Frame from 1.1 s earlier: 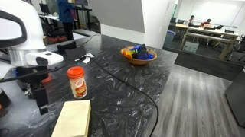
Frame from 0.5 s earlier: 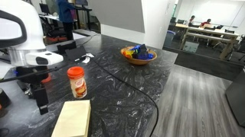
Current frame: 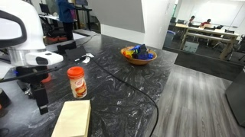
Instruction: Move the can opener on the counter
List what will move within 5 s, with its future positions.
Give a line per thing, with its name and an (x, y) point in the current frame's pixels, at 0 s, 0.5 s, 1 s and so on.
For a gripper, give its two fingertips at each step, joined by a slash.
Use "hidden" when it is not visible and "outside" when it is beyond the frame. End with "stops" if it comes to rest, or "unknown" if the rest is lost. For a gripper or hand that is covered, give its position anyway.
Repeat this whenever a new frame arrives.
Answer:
gripper: (45, 112)/(40, 102) (46, 103)/(40, 94) (47, 100)/(41, 92) (46, 94)/(39, 86) (41, 85)/(31, 79) (41, 84)/(30, 79) (38, 80)/(22, 77) (37, 79)/(19, 77) (37, 80)/(18, 79) (36, 83)/(18, 82) (32, 84)/(23, 84)

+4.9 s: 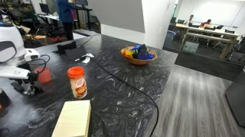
black can opener: (26, 89) (23, 89) (23, 89) (27, 85) (38, 79) (39, 81) (39, 80) (38, 72) (37, 69) (38, 70) (43, 71)
red plastic cup: (44, 75) (44, 75) (44, 75) (47, 74) (59, 76) (57, 81) (55, 83) stops
gripper: (33, 84)/(21, 84) (30, 84)/(25, 84) (31, 84)/(26, 84) (36, 81)/(31, 80) (49, 75)/(44, 73) (50, 77)/(46, 75) (51, 77)/(47, 75) (50, 68)/(46, 66) (48, 66)/(46, 64) (48, 68)/(46, 66) (53, 71)/(52, 68)

